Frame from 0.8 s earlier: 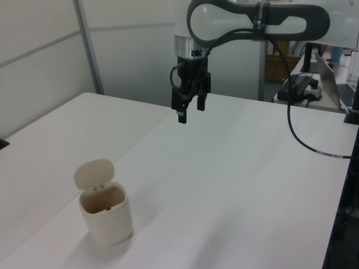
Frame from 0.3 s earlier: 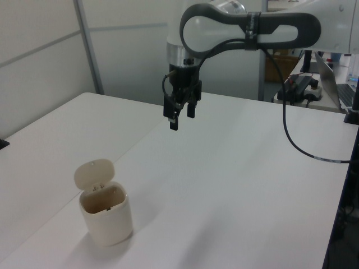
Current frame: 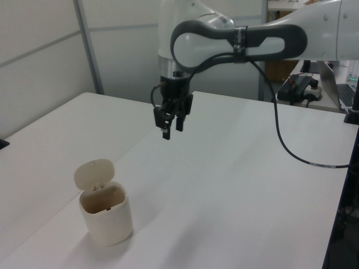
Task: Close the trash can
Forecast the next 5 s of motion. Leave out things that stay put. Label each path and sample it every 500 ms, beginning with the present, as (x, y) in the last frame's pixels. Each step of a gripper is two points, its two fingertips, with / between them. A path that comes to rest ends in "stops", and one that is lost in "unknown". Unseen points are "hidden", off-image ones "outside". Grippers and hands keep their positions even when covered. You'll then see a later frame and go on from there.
cream trash can lid: (94, 174) (94, 174) (94, 174) (94, 174) (94, 174) (97, 180) (101, 191) (103, 197) stops
gripper: (179, 131)/(166, 139) (146, 146)/(143, 147) (124, 137)/(124, 137) (110, 143)/(110, 143) (102, 154)/(102, 154) (94, 171)/(93, 171) (97, 193)/(97, 193) (104, 203)/(103, 203) (103, 202)/(102, 202) (109, 165)/(109, 165) (162, 152)/(159, 154)

